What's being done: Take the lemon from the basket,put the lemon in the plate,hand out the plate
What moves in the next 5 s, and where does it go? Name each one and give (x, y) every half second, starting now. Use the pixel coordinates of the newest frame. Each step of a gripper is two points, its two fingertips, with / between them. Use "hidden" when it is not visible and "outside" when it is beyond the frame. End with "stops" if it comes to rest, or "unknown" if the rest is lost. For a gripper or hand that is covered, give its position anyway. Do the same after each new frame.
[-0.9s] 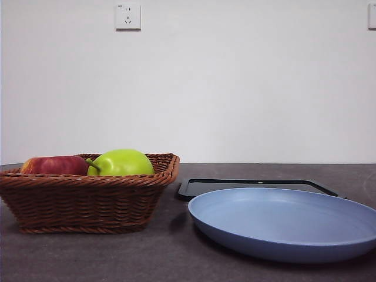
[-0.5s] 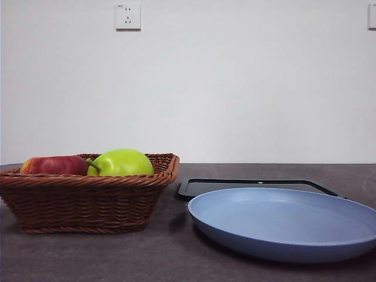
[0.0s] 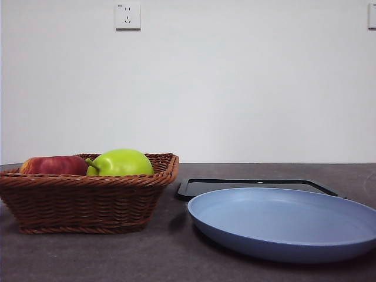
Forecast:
yellow lemon: hidden hidden hidden hidden hidden hidden hidden (133, 34) (193, 43) (245, 115) (270, 143)
blue plate: (286, 224) (286, 224) (286, 224) (286, 224) (289, 219) (298, 172) (304, 168) (300, 179) (286, 172) (286, 175) (282, 166)
left gripper: outside outside (13, 79)/(41, 48) (77, 77)/(108, 46) (87, 78)/(119, 48) (94, 109)/(132, 92) (96, 154)/(131, 147) (109, 84)/(143, 77) (173, 51)/(215, 33) (224, 111)/(273, 105) (234, 95)/(283, 82)
right gripper: outside outside outside (350, 210)/(375, 226) (360, 208)/(375, 221) (374, 162)/(375, 175) (375, 158)/(375, 171) (375, 170)/(375, 183) (365, 170)/(375, 182) (367, 172)/(375, 184) (362, 161)/(371, 172)

